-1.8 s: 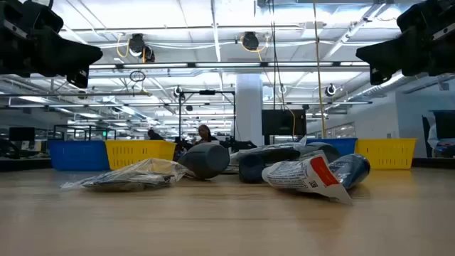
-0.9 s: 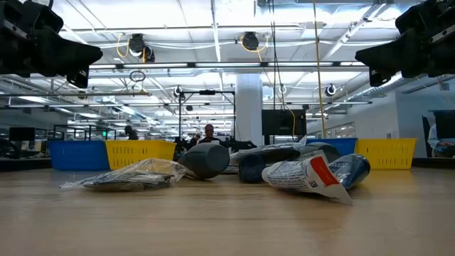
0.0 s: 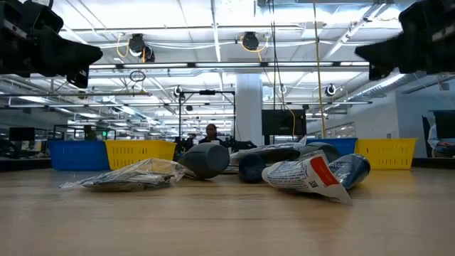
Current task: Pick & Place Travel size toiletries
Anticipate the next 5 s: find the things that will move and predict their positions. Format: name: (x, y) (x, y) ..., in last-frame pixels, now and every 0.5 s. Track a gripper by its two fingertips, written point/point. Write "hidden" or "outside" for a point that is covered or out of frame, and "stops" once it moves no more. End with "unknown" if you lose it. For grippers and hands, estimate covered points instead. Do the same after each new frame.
grey tube: (203, 161) (203, 161) (203, 161) (203, 161) (203, 161) (203, 161) (198, 148) (190, 126) (181, 105) (165, 122) (148, 149)
clear plastic bag with dark contents: (131, 176) (131, 176) (131, 176) (131, 176) (131, 176) (131, 176) (128, 177) (122, 177) (117, 177) stops
robot's left gripper: (103, 53)/(101, 51) (103, 50)/(101, 48) (104, 31)/(102, 29) (113, 20)/(112, 19) (182, 60)/(181, 59) (223, 118)/(213, 125) (221, 161)/(206, 174) (215, 169)/(207, 176) (205, 114)/(211, 120) (172, 99)/(184, 103) (151, 131)/(164, 134)
robot's right gripper: (360, 70)/(359, 70) (363, 40)/(363, 40) (346, 89)/(346, 89) (315, 118)/(315, 118) (324, 104)/(311, 108) (349, 95)/(316, 105) stops

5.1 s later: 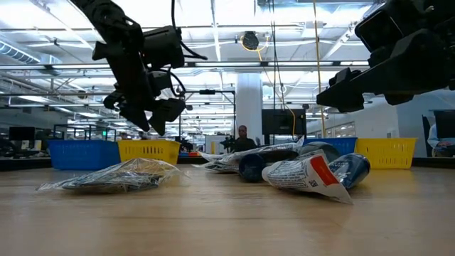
dark grey tube: (274, 156) (274, 156) (274, 156) (272, 155) (271, 153) (269, 153) (282, 149) (298, 143) (314, 138) hidden hidden
white and red toothpaste tube: (307, 177) (307, 177) (307, 177) (306, 176) (307, 175) (312, 173) (315, 173) (317, 174) (318, 174) (320, 174) (323, 176)
navy tube with white lettering: (346, 171) (346, 171) (345, 172) (337, 173) (353, 176) (360, 178) stops
crinkled plastic packet: (249, 157) (249, 157) (248, 157) (245, 157) (238, 156) (229, 158) (228, 159) stops
robot's left gripper: (151, 131)/(164, 135) (186, 120)/(198, 119) (244, 105)/(257, 97) (225, 138)/(239, 134) (226, 138)/(240, 134) (233, 119)/(246, 110) (201, 85)/(214, 80) stops
robot's right gripper: (346, 91)/(316, 105) (346, 94)/(316, 107) (324, 121)/(303, 117) (288, 168)/(267, 143) (260, 157)/(254, 142) (253, 153)/(252, 153) (270, 101)/(270, 101) (331, 101)/(331, 101) (323, 132)/(323, 132) (321, 138)/(323, 133) (311, 128)/(313, 125)

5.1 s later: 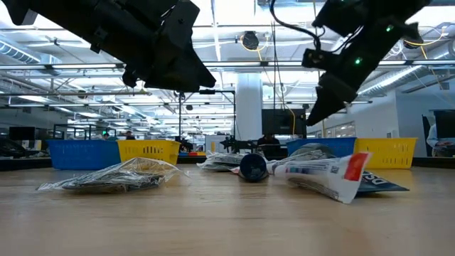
navy tube with round cap: (253, 167) (253, 167) (253, 167) (253, 167) (253, 167) (253, 167) (253, 167) (253, 167) (253, 167) (244, 168) (203, 168)
robot's left gripper: (203, 88)/(216, 83) (203, 88)/(216, 83) (203, 88)/(216, 82) (203, 88)/(216, 83) (203, 88)/(216, 82) (203, 88)/(216, 82) (219, 72)/(231, 62) (248, 105)/(264, 102) (256, 161)/(275, 155) (236, 180)/(255, 178) (199, 157)/(216, 155)
robot's right gripper: (305, 130)/(307, 128) (308, 150)/(308, 150) (297, 139)/(297, 139) (301, 154)/(301, 154) (304, 159)/(304, 159) (296, 94)/(296, 94) (347, 96)/(344, 97) (374, 134)/(333, 129) (404, 91)/(346, 92) (404, 95)/(346, 95) (405, 99)/(347, 99)

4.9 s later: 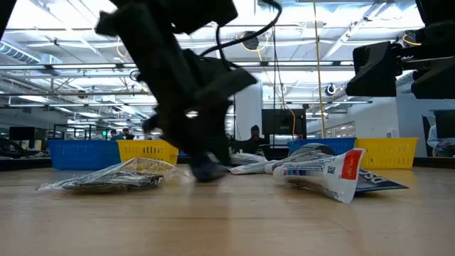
navy tube with round cap: (207, 168) (190, 168) (203, 169) (210, 168) (161, 110) (106, 110) (95, 131) (95, 144) hidden hidden hidden
clear plastic bag with dark contents: (116, 177) (111, 177) (104, 177) (100, 177) stops
robot's left gripper: (205, 166)/(222, 165) (183, 162)/(207, 161) (179, 174)/(201, 180) (195, 169)/(203, 174) (160, 108)/(170, 110) (91, 103)/(100, 109) (83, 140)/(92, 144) (92, 147)/(104, 150) (85, 144)/(103, 149) (127, 112)/(143, 108) (207, 84)/(219, 73)
robot's right gripper: (405, 97)/(347, 97) (405, 99)/(347, 99) (405, 100)/(347, 100) (406, 101)/(348, 101) (406, 104)/(348, 103) (406, 103)/(348, 103) (406, 103)/(348, 103) (406, 102)/(349, 104) (406, 102)/(348, 104) (401, 89)/(351, 93) (410, 18)/(374, 38)

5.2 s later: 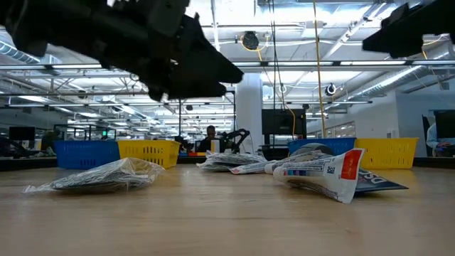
white and red toothpaste tube: (321, 174) (321, 174) (322, 178) (304, 174) (302, 173) (300, 160) (301, 97) (354, 100) (376, 135) (384, 150) hidden
robot's left gripper: (230, 92)/(244, 77) (238, 104)/(252, 91) (237, 108)/(251, 96) (227, 98)/(241, 84) (217, 102)/(230, 89) (216, 101)/(230, 89) (216, 102)/(230, 90) (222, 103)/(236, 98) (232, 90)/(245, 85) (234, 89)/(247, 82) (234, 84)/(246, 75)
robot's right gripper: (395, 34)/(363, 52) (324, 143)/(298, 144) (328, 182)/(304, 175) (333, 151)/(310, 149) (324, 178)/(295, 170) (308, 178)/(299, 175) (296, 104)/(296, 104) (362, 117)/(365, 116) (369, 145)/(373, 144) (369, 158)/(379, 157) (336, 123)/(345, 126)

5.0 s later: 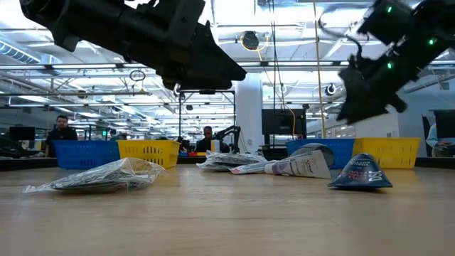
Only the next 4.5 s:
yellow basket: (148, 154) (148, 154) (150, 151) (152, 148) (154, 145) (154, 146) (146, 153) (146, 153) (154, 146) (149, 154)
robot's left gripper: (234, 84)/(246, 75) (233, 74)/(243, 58) (219, 83)/(229, 66) (218, 137)/(233, 127) (214, 164)/(228, 155) (216, 157)/(230, 148) (210, 148)/(225, 141) (198, 144)/(214, 137) (213, 160)/(229, 150) (221, 125)/(235, 112)
robot's right gripper: (336, 123)/(345, 126) (309, 74)/(305, 79) (311, 102)/(298, 102) (304, 98)/(288, 96) (306, 102)/(290, 100) (307, 104)/(292, 103) stops

